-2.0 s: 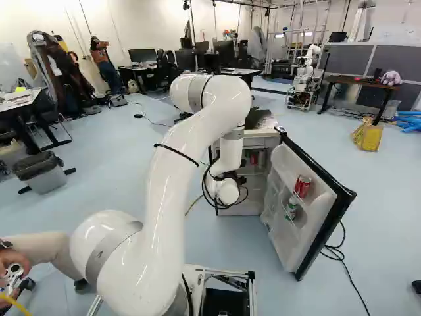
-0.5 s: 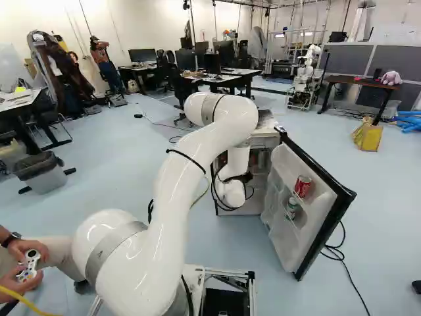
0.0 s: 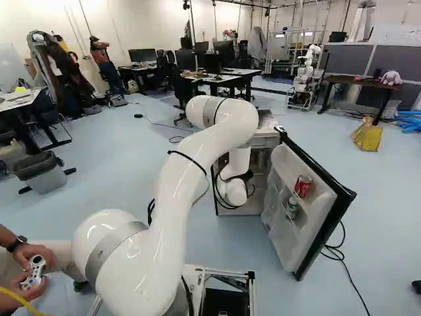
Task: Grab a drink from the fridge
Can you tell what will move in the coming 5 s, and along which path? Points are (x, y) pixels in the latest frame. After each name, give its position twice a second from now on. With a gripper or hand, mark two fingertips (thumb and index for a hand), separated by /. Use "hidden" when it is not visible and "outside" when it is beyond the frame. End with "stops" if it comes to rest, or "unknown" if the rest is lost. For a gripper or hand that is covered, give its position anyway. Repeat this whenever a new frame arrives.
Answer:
human hand on the right: (28, 269)/(49, 268) (30, 270)/(51, 267) (32, 267)/(52, 267) (34, 262)/(52, 268) (36, 260)/(52, 268) (36, 260)/(52, 268) (35, 262)/(52, 268) (34, 264)/(52, 268) stops
robot's right gripper: (227, 169)/(247, 170) (226, 169)/(246, 168) (226, 169)/(246, 168) (227, 168)/(246, 166) (227, 168)/(245, 166) (228, 167)/(244, 166) (229, 167)/(243, 166) (229, 170)/(244, 168) (229, 168)/(243, 166) (227, 166)/(241, 164) (227, 164)/(240, 161)

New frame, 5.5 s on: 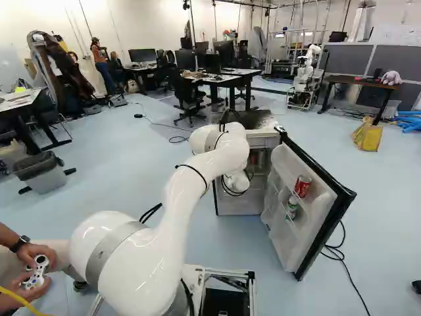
human hand on the left: (32, 273)/(50, 280) (32, 276)/(50, 280) (31, 279)/(49, 280) (29, 284)/(50, 280) (30, 282)/(50, 280) (30, 282)/(50, 280) (30, 281)/(49, 280) (30, 281)/(48, 280) (32, 278)/(49, 281) stops

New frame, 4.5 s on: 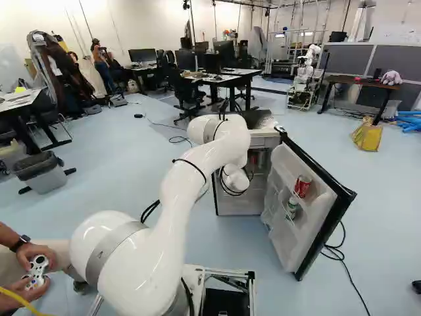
human hand on the left: (32, 278)/(49, 280) (32, 276)/(48, 280) (28, 274)/(47, 279) (20, 278)/(39, 283) (14, 279)/(31, 285) (13, 274)/(29, 280) (15, 270)/(30, 275) stops
human hand on the right: (29, 269)/(51, 267) (29, 267)/(51, 266) (24, 267)/(47, 265) (16, 270)/(41, 269) (8, 270)/(34, 269) (9, 264)/(34, 264) (11, 261)/(36, 262) (13, 261)/(37, 262) stops
robot's right gripper: (230, 161)/(236, 160) (230, 163)/(236, 162) (230, 165)/(236, 164) (230, 165)/(236, 165) (230, 170)/(237, 169) (230, 171)/(237, 170) (231, 171)/(239, 171) (231, 171)/(239, 172) (230, 167)/(238, 168) (230, 162)/(238, 162) (230, 157)/(239, 157)

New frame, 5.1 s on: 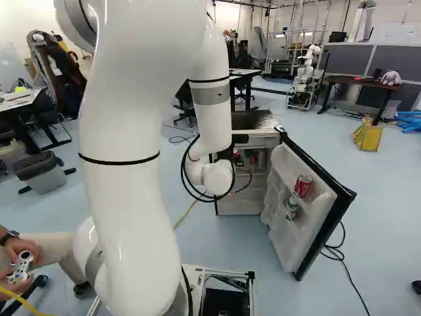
red soda can: (234, 159) (234, 157) (234, 151) (234, 146) (234, 140) (234, 133) (235, 128) (235, 123) (237, 122) stops
robot's right gripper: (230, 156)/(239, 156) (230, 151)/(239, 152) (230, 147)/(239, 147) (230, 142)/(239, 142) (231, 137)/(240, 136) (231, 132)/(240, 130) (232, 126)/(241, 125) (232, 121)/(241, 120) (233, 120)/(242, 118) (235, 118)/(243, 117) (237, 117)/(245, 116)

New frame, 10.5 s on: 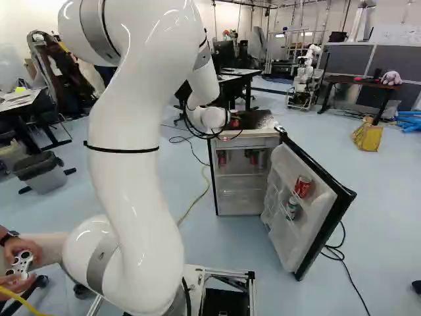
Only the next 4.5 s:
human hand on the left: (20, 276)/(34, 276) (17, 274)/(34, 276) (14, 272)/(35, 276) stops
robot's right gripper: (222, 116)/(245, 117) (219, 119)/(243, 120) (219, 124)/(243, 125) (224, 136)/(250, 139) (231, 146)/(258, 153) (236, 154)/(264, 164) (242, 156)/(271, 167) (254, 146)/(284, 157) (266, 138)/(297, 150) (279, 138)/(310, 150)

